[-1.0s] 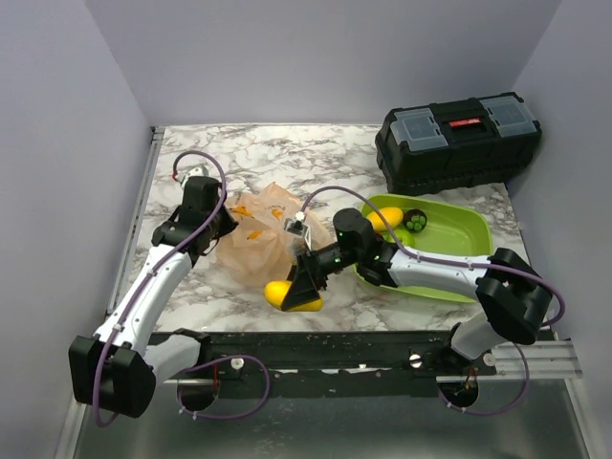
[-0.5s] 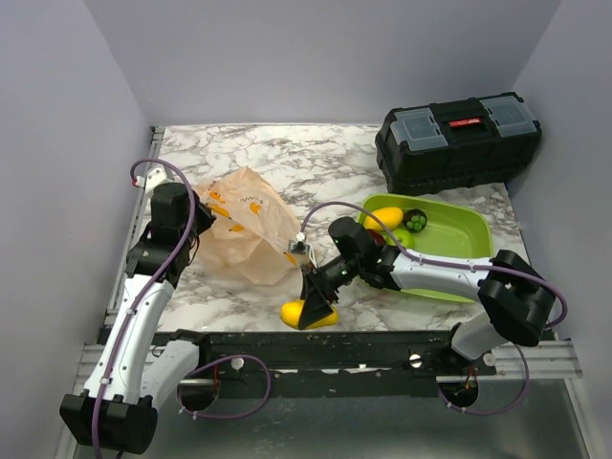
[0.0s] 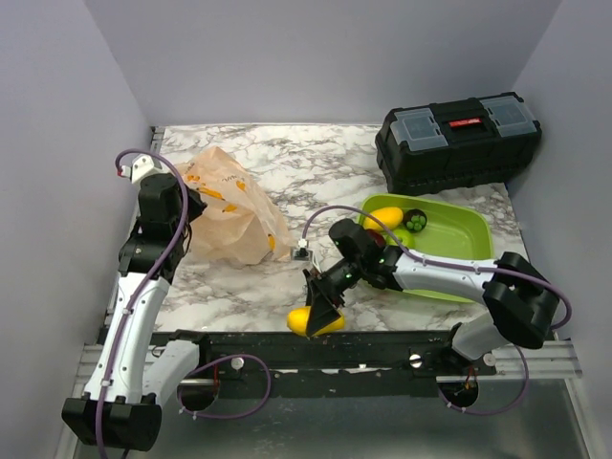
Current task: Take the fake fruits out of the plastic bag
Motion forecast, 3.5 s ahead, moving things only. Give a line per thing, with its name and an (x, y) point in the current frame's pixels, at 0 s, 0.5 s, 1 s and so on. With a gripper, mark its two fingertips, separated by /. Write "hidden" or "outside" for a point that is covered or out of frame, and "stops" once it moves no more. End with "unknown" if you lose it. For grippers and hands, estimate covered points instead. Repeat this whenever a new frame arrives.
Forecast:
translucent orange plastic bag: (232, 210) (243, 223) (238, 226) stops
yellow fake mango: (316, 320) (339, 278) (400, 238) (423, 250) (421, 269) (420, 271) (423, 271) (433, 271)
robot's left gripper: (193, 194)/(195, 192) (190, 211)/(208, 201) (186, 199)/(217, 187) (217, 198)/(246, 194) (230, 202)/(256, 199) (229, 200)/(255, 199) (208, 180)/(239, 184) (148, 161)/(193, 167)
robot's right gripper: (307, 332)/(304, 324) (311, 273)/(324, 262) (395, 218)/(414, 224) (418, 236)/(436, 247) (417, 260)/(433, 272) (415, 251)/(437, 270) (431, 196)/(461, 213) (467, 169)/(504, 180)

